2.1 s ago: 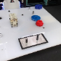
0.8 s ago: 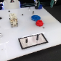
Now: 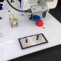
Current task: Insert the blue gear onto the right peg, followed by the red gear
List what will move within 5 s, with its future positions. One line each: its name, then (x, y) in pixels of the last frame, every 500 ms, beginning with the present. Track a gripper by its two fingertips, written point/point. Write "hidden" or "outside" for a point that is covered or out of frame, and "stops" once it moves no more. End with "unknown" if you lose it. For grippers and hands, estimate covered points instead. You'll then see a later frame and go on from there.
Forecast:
blue gear: (36, 18) (36, 18) (37, 18) (39, 16) (40, 17) (42, 18) (44, 21) (44, 28) (42, 34) (42, 35) (41, 34)
gripper: (25, 22)/(38, 19) (25, 24)/(38, 21) (28, 23)/(36, 21) (29, 21)/(38, 19) (28, 20)/(39, 18) (29, 21)/(40, 19) (29, 27)/(41, 24) (27, 37)/(41, 34) (26, 45)/(40, 42) (26, 44)/(39, 41) (25, 43)/(39, 40)

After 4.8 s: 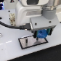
blue gear: (42, 33) (39, 35) (38, 38) (38, 39) stops
red gear: hidden hidden hidden hidden hidden hidden (40, 23) (40, 23) (40, 23) (40, 23) (42, 21)
gripper: (26, 43)/(39, 40) (23, 44)/(37, 41) (23, 47)/(36, 44) (23, 49)/(36, 47) (22, 47)/(40, 43) (22, 36)/(41, 32) (24, 28)/(42, 25) (27, 26)/(43, 23) (29, 29)/(43, 26) (29, 30)/(43, 27) (30, 29)/(41, 27)

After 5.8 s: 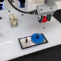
red gear: (44, 19) (45, 19) (44, 21) (42, 26) (41, 32) (41, 34) (40, 34) (40, 34) (39, 34) (39, 34) (39, 35)
gripper: (34, 25)/(42, 23) (34, 25)/(42, 23) (31, 27)/(40, 26) (28, 34)/(38, 32) (27, 41)/(37, 39) (26, 43)/(36, 41) (26, 42)/(36, 40) (25, 42)/(35, 40) (25, 43)/(35, 41) (25, 43)/(35, 41) (24, 45)/(34, 43)

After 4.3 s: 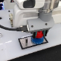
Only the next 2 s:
red gear: (39, 34) (39, 34) (39, 35) (39, 38) (39, 38)
gripper: (25, 43)/(35, 41) (25, 43)/(34, 41) (25, 44)/(34, 42) (25, 47)/(34, 45) (22, 47)/(37, 44)

